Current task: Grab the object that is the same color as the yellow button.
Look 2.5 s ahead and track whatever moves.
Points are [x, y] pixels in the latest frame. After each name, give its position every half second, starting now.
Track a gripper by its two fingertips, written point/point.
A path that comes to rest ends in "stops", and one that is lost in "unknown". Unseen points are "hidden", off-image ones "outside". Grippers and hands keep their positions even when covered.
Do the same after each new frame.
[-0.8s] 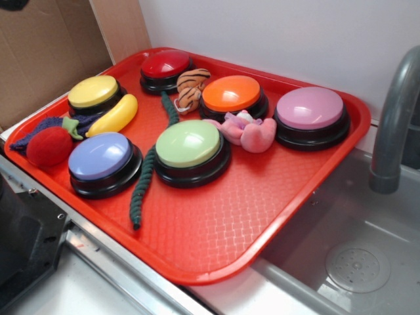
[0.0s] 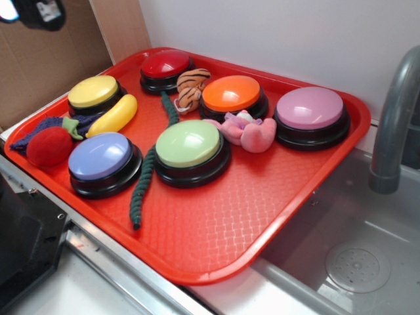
yellow toy banana: [115, 117] [115, 117] [115, 117] [115, 117] [121, 114] [128, 87]
robot's right gripper: [13, 23]/[51, 29] [61, 74]/[103, 74] [83, 114]/[127, 111] [96, 133]/[138, 127] [106, 132]/[138, 130] [114, 104]/[143, 111]

